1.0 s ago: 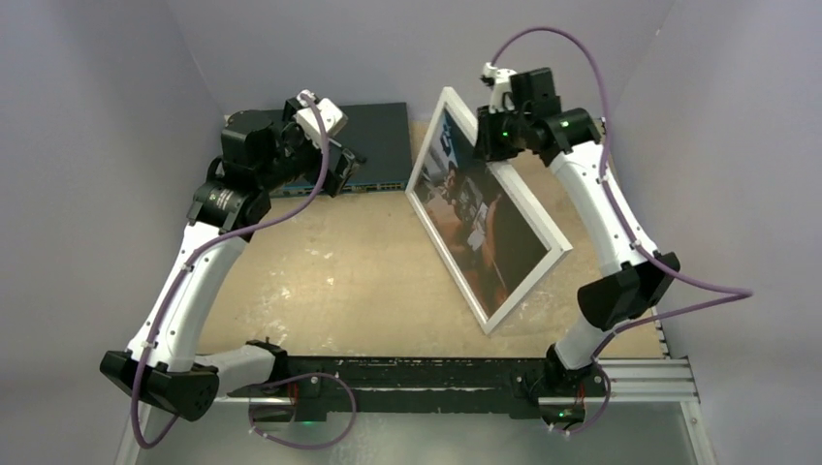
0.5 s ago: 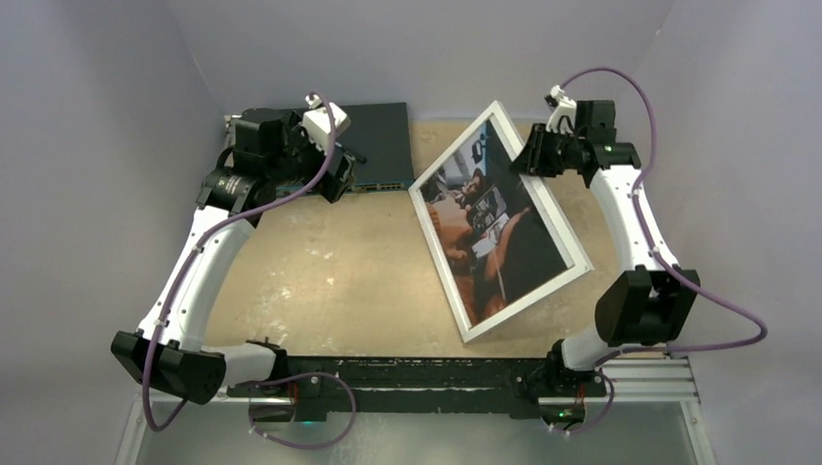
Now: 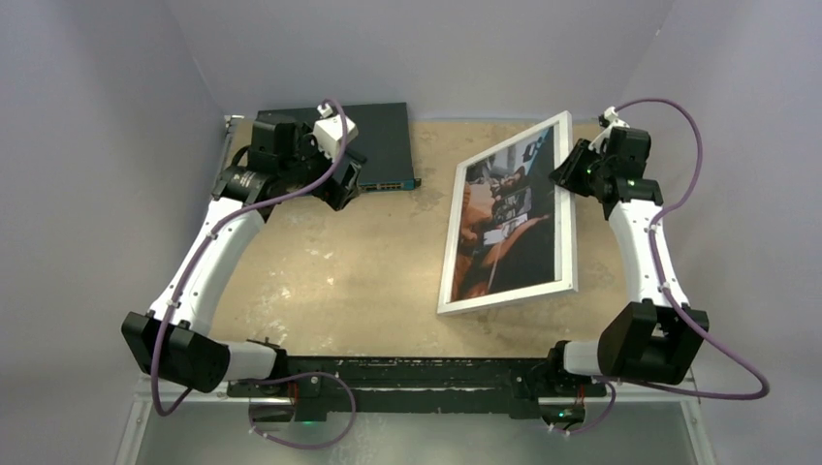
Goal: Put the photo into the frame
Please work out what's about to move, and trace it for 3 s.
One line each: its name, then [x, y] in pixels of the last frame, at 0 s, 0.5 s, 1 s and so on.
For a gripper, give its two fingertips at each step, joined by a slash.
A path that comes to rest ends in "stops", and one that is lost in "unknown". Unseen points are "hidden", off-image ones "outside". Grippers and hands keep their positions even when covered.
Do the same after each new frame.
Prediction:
white picture frame with photo: [511, 217] [497, 214] [493, 217] stops
robot's left gripper: [330, 165]/[359, 191] [303, 195]/[334, 213] [300, 211]/[330, 228] [298, 227]/[327, 244] [275, 218]/[309, 225] [272, 227]/[305, 226] [272, 218]/[306, 217]
robot's right gripper: [553, 175]/[561, 178] [545, 178]/[554, 181] [545, 190]/[554, 193] [559, 214]/[594, 225] [560, 180]/[595, 193] [561, 209]/[593, 226] [563, 199]/[597, 213]

